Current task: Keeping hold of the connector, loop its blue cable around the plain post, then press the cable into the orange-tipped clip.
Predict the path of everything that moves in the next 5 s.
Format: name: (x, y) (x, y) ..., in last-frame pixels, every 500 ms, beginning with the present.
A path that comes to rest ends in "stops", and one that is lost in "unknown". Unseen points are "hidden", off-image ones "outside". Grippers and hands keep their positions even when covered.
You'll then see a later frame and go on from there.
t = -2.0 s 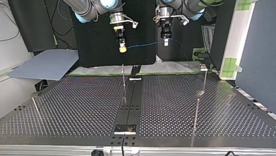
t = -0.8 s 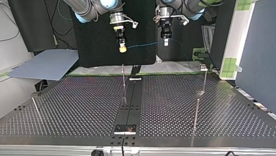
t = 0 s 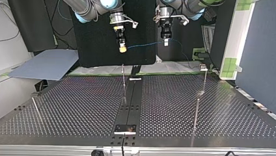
blue cable with connector: (169, 42) (169, 42) (169, 42) (169, 42) (170, 41) (170, 40) (171, 39) (171, 45) (170, 54) (171, 64) (176, 74)
robot's left gripper: (166, 45) (166, 45) (166, 45) (166, 45) (166, 45) (169, 42) (170, 42) (175, 44) (176, 56) (183, 67) (200, 78)
robot's right gripper: (123, 50) (123, 50) (123, 50) (123, 50) (123, 50) (125, 46) (125, 45) (128, 55) (123, 65) (114, 72) (109, 83)

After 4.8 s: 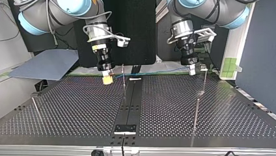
blue cable with connector: (174, 70) (180, 81) (187, 92) (195, 103) (208, 114) (198, 108) (190, 103) (189, 101) (186, 100) (184, 99) (184, 98)
robot's left gripper: (192, 74) (206, 86) (215, 103) (229, 124) (249, 138) (225, 128) (215, 116) (210, 113) (206, 111) (203, 110) (203, 110)
robot's right gripper: (109, 79) (114, 88) (118, 97) (119, 98) (126, 97) (126, 97) (126, 96) (131, 87) (131, 83) (130, 80) (131, 75)

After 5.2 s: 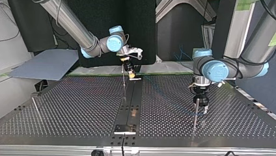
blue cable with connector: (183, 98) (182, 97) (181, 96) (179, 96) (177, 96) (176, 96) (175, 97) (175, 97) (174, 99) stops
robot's right gripper: (132, 74) (134, 71) (136, 66) (133, 58) (125, 51) (117, 53) (116, 54) (113, 55) (111, 56) (108, 53) (107, 54)

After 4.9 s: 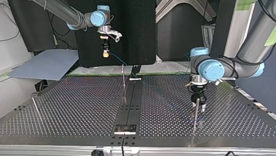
blue cable with connector: (173, 100) (174, 101) (175, 102) (176, 103) (177, 104) (177, 104) (179, 105) (180, 106) (178, 104) (177, 102) (177, 102)
robot's left gripper: (199, 109) (202, 106) (208, 103) (211, 104) (213, 102) (209, 104) (216, 109) (215, 109) (210, 106) (214, 99) (213, 91)

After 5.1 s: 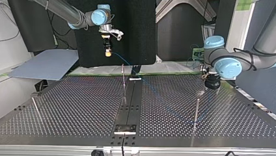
blue cable with connector: (177, 102) (176, 100) (177, 99) (177, 98) (176, 97) (176, 96) (177, 95) (179, 95) (182, 95) (185, 97) (184, 99)
robot's left gripper: (213, 91) (209, 85) (208, 85) (209, 85) (206, 83) (204, 80) (208, 86) (219, 99) (225, 110) (228, 117) (222, 122)

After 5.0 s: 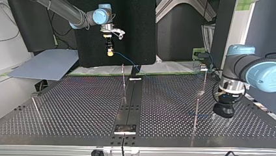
blue cable with connector: (184, 99) (182, 101) (181, 102) (179, 102) (178, 101) (177, 99) (176, 97) (176, 94) (175, 94) stops
robot's left gripper: (222, 122) (219, 125) (216, 122) (212, 114) (207, 103) (211, 108) (209, 105) (207, 98) (212, 93) (204, 91) (198, 92)

